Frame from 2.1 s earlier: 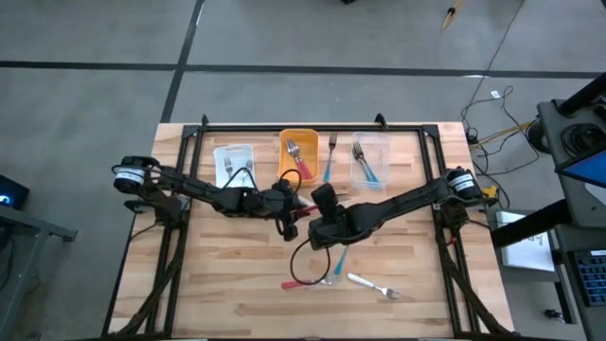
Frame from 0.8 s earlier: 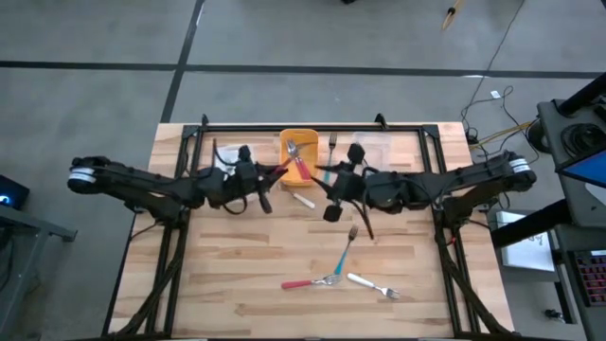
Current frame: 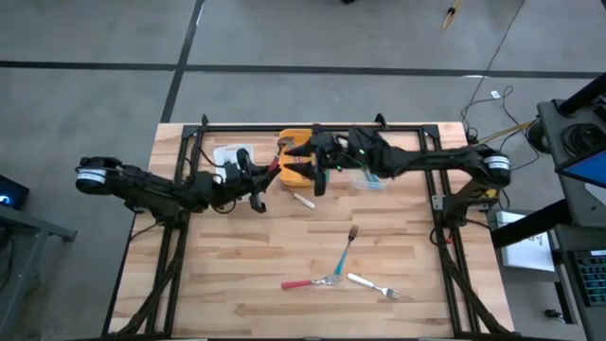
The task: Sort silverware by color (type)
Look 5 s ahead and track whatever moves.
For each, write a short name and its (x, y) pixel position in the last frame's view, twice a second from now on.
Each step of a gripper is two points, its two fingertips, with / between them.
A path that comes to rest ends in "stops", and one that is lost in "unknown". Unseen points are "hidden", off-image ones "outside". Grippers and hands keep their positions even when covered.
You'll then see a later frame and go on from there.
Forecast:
red-handled fork: (278, 154) (276, 148) (282, 144) (292, 125) (296, 127) (296, 138) (296, 146) (297, 152) (297, 156) stops
robot's left gripper: (280, 166)/(280, 167) (279, 157)/(279, 158) (280, 152)/(284, 158) (281, 138)/(288, 148) (259, 112)/(265, 119) (248, 110)/(255, 117) (248, 110)/(254, 117) (247, 110)/(254, 117) (247, 110)/(254, 117) (248, 110)/(254, 118) (260, 119)/(264, 126)
robot's right gripper: (285, 163)/(286, 153) (269, 151)/(269, 147) (278, 148)/(278, 147) (292, 121)/(292, 120) (293, 130)/(293, 130) (296, 144)/(296, 144) (295, 147)/(296, 147) (293, 154)/(294, 153) (292, 153)/(295, 150) (294, 150)/(296, 148) (309, 157)/(311, 153)

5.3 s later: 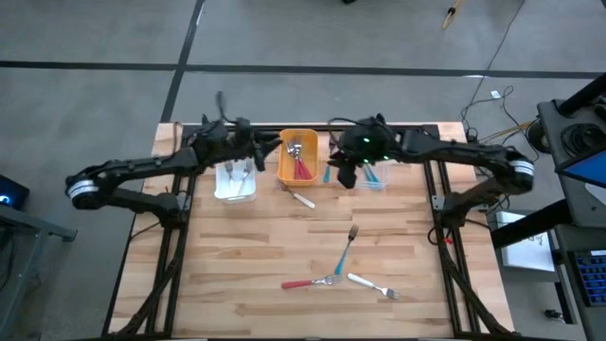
robot's left gripper: (279, 136)/(282, 140) (291, 151)/(293, 153) (289, 150)/(294, 153) (298, 147)/(305, 150) (292, 149)/(299, 152) (293, 150)/(301, 154) (293, 153)/(300, 156) (294, 155)/(299, 158) (297, 157)/(298, 158) (300, 156)/(301, 157) (299, 162)/(302, 168)
robot's right gripper: (328, 162)/(329, 158) (348, 174)/(349, 170) (353, 178)/(354, 174) stops

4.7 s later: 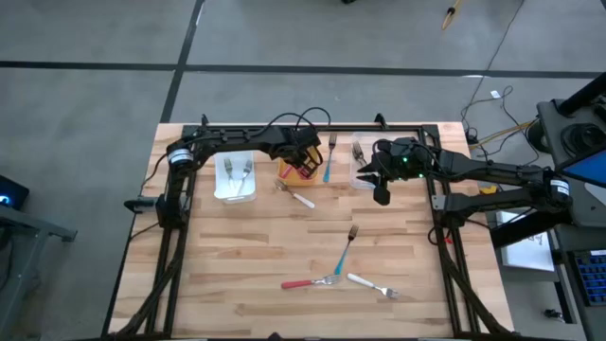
robot's left gripper: (297, 157)/(299, 158) (295, 157)/(299, 165) (296, 159)/(299, 167) (295, 160)/(298, 166) (294, 162)/(294, 163) (294, 161)/(295, 162) (293, 159)/(296, 163) (295, 156)/(297, 163) (288, 187)/(287, 194) (294, 184)/(293, 191) (311, 178)/(312, 185)
robot's right gripper: (357, 177)/(357, 173) (357, 177)/(357, 173) (357, 177)/(357, 173) (357, 177)/(357, 173) (357, 177)/(357, 173) (356, 177)/(357, 172) (356, 176)/(357, 172) (357, 179)/(359, 175) (358, 203)/(359, 200) stops

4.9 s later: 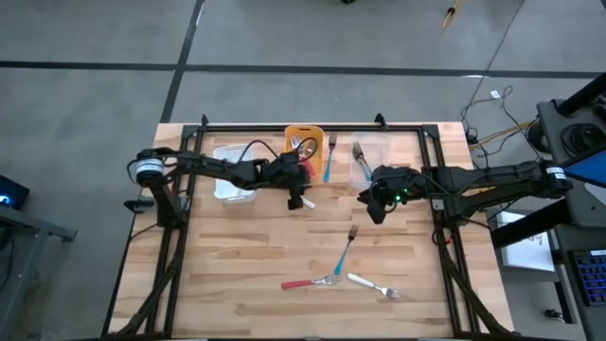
teal-handled fork: (347, 250) (347, 250) (347, 250) (347, 250) hidden hidden hidden hidden (347, 243) (353, 213) (365, 174)
robot's left gripper: (311, 178)/(311, 185) (309, 176)/(310, 183) (306, 218)/(306, 226) (298, 252)/(297, 260) (290, 271)/(288, 280) (286, 273)/(285, 282) (286, 263)/(285, 271) (282, 234)/(283, 243) (271, 210)/(273, 219) (269, 212)/(270, 220) (261, 184)/(263, 193)
robot's right gripper: (357, 199)/(359, 196) (357, 208)/(359, 207) (359, 246)/(361, 244) (361, 254)/(364, 252) (347, 251)/(350, 248) (342, 247)/(353, 244) (341, 248)/(352, 245) (345, 246)/(350, 245) (349, 242)/(349, 242) (348, 213)/(348, 213) (365, 160)/(365, 160)

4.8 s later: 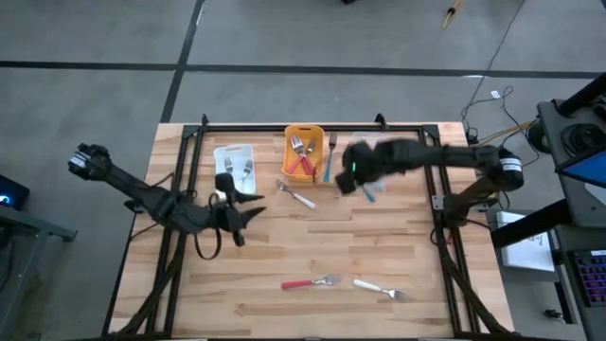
teal-handled fork: (361, 182) (372, 162) (374, 157) (372, 162) stops
robot's left gripper: (265, 197)/(266, 206) (255, 165)/(258, 173) (260, 164)/(263, 172) (261, 164)/(264, 172) (266, 178)/(269, 186) (281, 204)/(283, 212) (286, 222)/(287, 230) (287, 257)/(286, 265) (288, 273)/(287, 281) stops
robot's right gripper: (354, 178)/(354, 178) (376, 152)/(376, 152) (368, 155)/(369, 155) (366, 156)/(368, 155) (353, 155)/(356, 153) (343, 201)/(344, 198) (339, 238)/(340, 234) (337, 261)/(338, 256) (348, 287)/(349, 283) (372, 305)/(374, 302) (381, 298)/(382, 294)

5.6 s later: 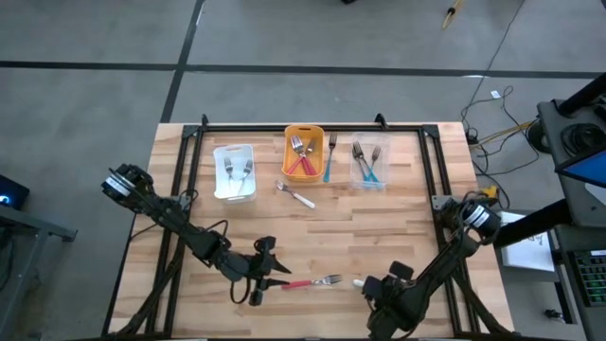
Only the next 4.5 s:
white-handled fork: (381, 290) (380, 289) (378, 291) (373, 273) (360, 258) (347, 242) (334, 227) (324, 221) (315, 214) (302, 207)
robot's left gripper: (291, 274)/(290, 283) (292, 275)/(291, 283) (294, 269)/(293, 277) (304, 258)/(303, 271) (317, 237)/(315, 252) (322, 230)/(321, 244) (323, 230)/(323, 238) (323, 227)/(323, 228) (311, 219)/(311, 220) (290, 207)/(290, 208)
robot's right gripper: (384, 297)/(387, 289) (384, 294)/(386, 286) (382, 291)/(382, 290) (378, 272)/(378, 272) (362, 248)/(362, 247) (343, 233)/(343, 233) (339, 225)/(339, 225) (338, 225)/(338, 222) (343, 219)/(343, 209) (343, 207)/(345, 196)

